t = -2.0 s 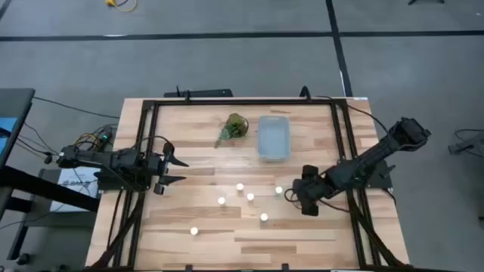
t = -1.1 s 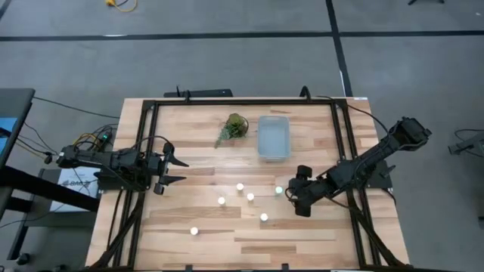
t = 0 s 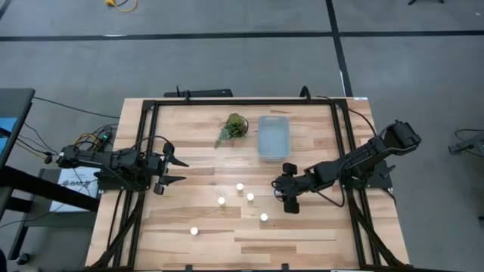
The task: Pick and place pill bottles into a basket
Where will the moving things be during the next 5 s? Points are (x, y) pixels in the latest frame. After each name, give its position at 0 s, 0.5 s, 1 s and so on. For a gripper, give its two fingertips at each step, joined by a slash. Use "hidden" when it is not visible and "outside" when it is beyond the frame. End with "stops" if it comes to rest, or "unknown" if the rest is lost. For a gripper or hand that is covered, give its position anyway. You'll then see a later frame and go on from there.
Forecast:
white-capped pill bottle: (278, 191) hidden hidden hidden hidden hidden (265, 127) stops
robot's right gripper: (277, 196)/(276, 187) (274, 195)/(273, 189) (268, 164)/(267, 158) (268, 131)/(268, 126) (264, 133)/(264, 128) (263, 127)/(264, 123) (263, 129)/(264, 124) (263, 131)/(264, 122) (268, 166)/(267, 155) (271, 213)/(268, 202) (268, 226)/(266, 214)

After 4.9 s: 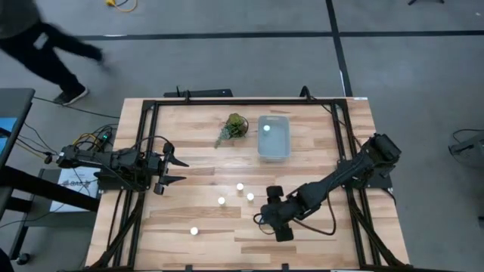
robot's right gripper: (269, 224)/(266, 212) (266, 223)/(263, 211) (264, 223)/(261, 211) (264, 223)/(261, 211) (263, 224)/(261, 214) (263, 216)/(262, 210) (270, 160)/(270, 153) (275, 129)/(277, 123) stops

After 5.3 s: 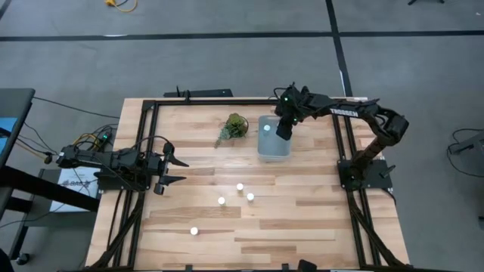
white-capped pill bottle: (250, 198) (250, 198) (250, 198) hidden hidden hidden hidden hidden hidden (267, 141) (264, 143)
robot's right gripper: (277, 128)/(279, 122) (267, 150)/(267, 140) (258, 193)/(257, 181) (252, 204)/(250, 193) (252, 205)/(250, 193) (251, 201)/(249, 189) (250, 202)/(249, 193) (252, 196)/(251, 190) (268, 147)/(269, 141) (265, 144)/(266, 139) (262, 146)/(263, 141)

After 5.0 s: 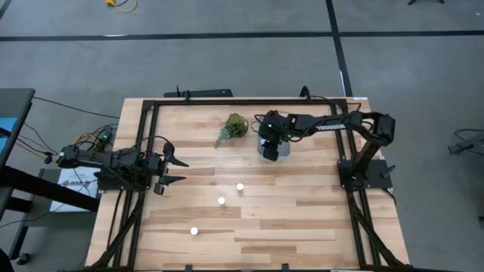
robot's right gripper: (262, 146)/(263, 141) (261, 146)/(262, 139) (264, 148)/(266, 137) (252, 174)/(251, 162) (244, 184)/(243, 172) (245, 191)/(244, 179) (243, 191)/(242, 179) (238, 194)/(237, 182) (240, 192)/(238, 183) (243, 186)/(242, 180) (264, 147)/(264, 141)

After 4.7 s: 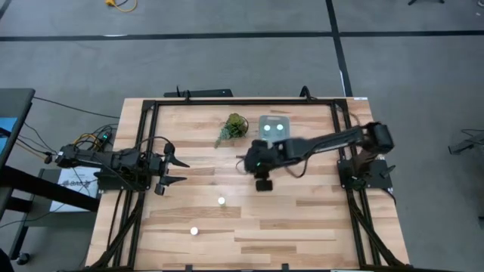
robot's right gripper: (251, 173)/(250, 167) (270, 141)/(271, 135) (271, 135)/(273, 131) (272, 140)/(273, 136) (270, 142)/(271, 137) (269, 145)/(272, 135) (265, 147)/(267, 136) (278, 157)/(278, 143) (289, 180)/(286, 165) (296, 190)/(291, 175) (312, 191)/(305, 176)

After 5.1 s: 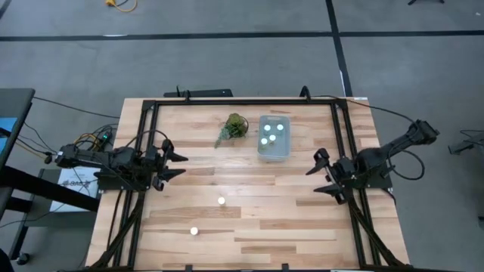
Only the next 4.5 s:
white-capped pill bottle: (222, 202) (222, 202) (222, 202) (222, 202) (222, 202) (222, 202) (222, 202) (224, 203) (234, 189) (249, 159)
robot's left gripper: (188, 159)/(186, 169) (189, 160)/(187, 170) (202, 168)/(201, 179) (213, 190)/(212, 200) (217, 198)/(217, 208) (219, 194)/(220, 204) (224, 196)/(224, 206) (227, 200)/(227, 209) (232, 196)/(232, 201) (254, 146)/(255, 152)
robot's right gripper: (314, 190)/(307, 175) (313, 191)/(306, 176) (304, 187)/(299, 173) stops

